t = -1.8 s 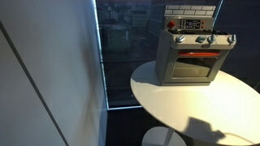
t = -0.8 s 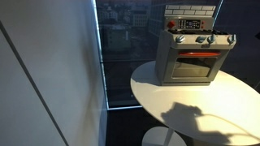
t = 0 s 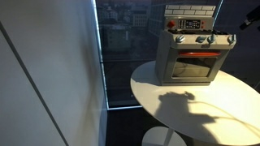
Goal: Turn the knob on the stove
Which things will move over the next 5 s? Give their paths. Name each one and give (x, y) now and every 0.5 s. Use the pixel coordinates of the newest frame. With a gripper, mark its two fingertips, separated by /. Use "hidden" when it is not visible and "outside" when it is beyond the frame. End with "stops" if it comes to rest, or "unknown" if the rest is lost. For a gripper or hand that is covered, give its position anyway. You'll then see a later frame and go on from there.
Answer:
gripper: (258, 31)/(241, 30) (257, 31)/(240, 30) (247, 33)/(231, 31) (236, 33)/(221, 31) (226, 35)/(211, 33) (215, 37)/(206, 36) (213, 37)/(207, 37) (214, 37)/(207, 36) (215, 38)/(208, 36) (219, 35)/(212, 32) (219, 36)/(215, 34)

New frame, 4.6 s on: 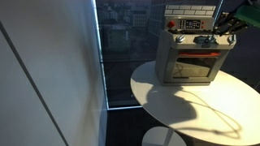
gripper: (220, 35)/(213, 32) (219, 35)/(216, 34) (221, 36)/(214, 33) (220, 37)/(213, 34) (219, 38)/(212, 35) (217, 39)/(212, 36) (215, 38)/(212, 36) stops

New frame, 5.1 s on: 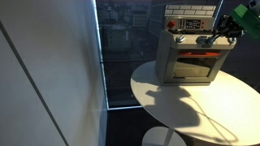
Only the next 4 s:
gripper: (215, 38)/(213, 36) (217, 35)/(214, 32) (226, 33)/(217, 22) (237, 36)/(222, 24) (253, 39)/(233, 29) outside/(249, 34) outside outside outside

